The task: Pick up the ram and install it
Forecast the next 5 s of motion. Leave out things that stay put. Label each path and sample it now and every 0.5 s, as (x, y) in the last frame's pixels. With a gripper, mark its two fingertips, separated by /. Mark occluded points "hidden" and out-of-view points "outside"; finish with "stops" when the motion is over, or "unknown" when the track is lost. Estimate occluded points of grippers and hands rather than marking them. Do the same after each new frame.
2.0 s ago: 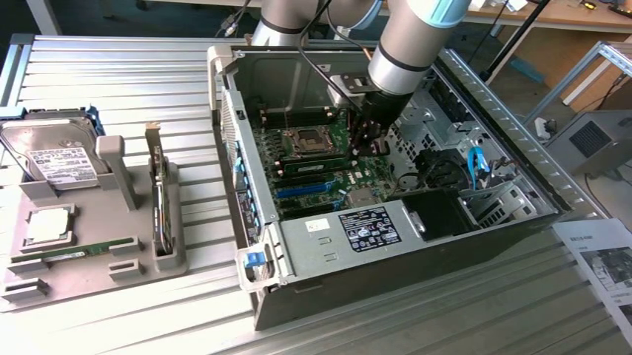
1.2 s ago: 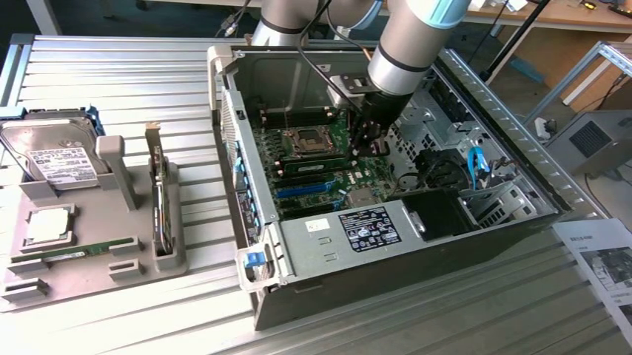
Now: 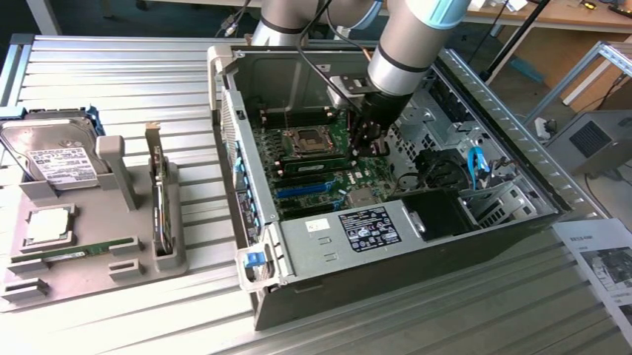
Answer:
gripper: (352, 158)/(352, 158) (352, 158)/(352, 158) (352, 158)/(352, 158) (352, 158)/(352, 158) (352, 158)/(352, 158) (353, 155)/(353, 156) (355, 152)/(355, 152) (357, 147)/(357, 148) stops

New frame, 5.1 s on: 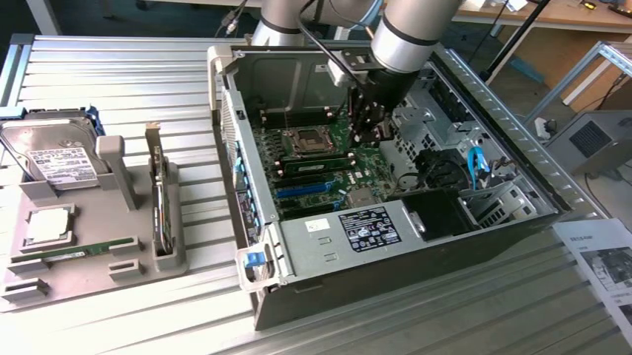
gripper: (354, 144)/(355, 144) (345, 145)/(345, 145) (335, 146)/(335, 146) (328, 147)/(328, 147) (325, 148)/(325, 148) (322, 148)/(322, 148) stops

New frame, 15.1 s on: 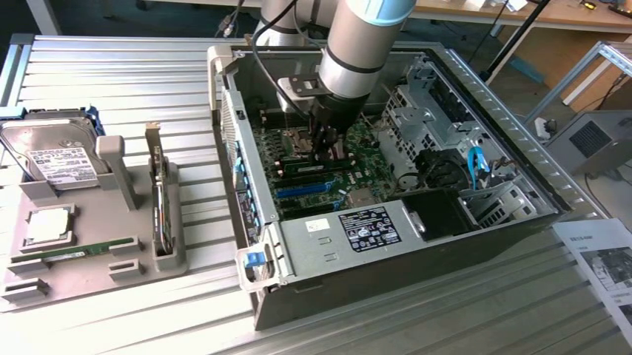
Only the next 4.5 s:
gripper: (316, 162)/(317, 163) (317, 161)/(317, 162) (317, 161)/(317, 161) (317, 159)/(318, 159) (318, 158)/(318, 158) (318, 158)/(318, 158) (313, 159)/(313, 159) (307, 159)/(307, 160) (301, 160)/(301, 161) (299, 160)/(299, 161)

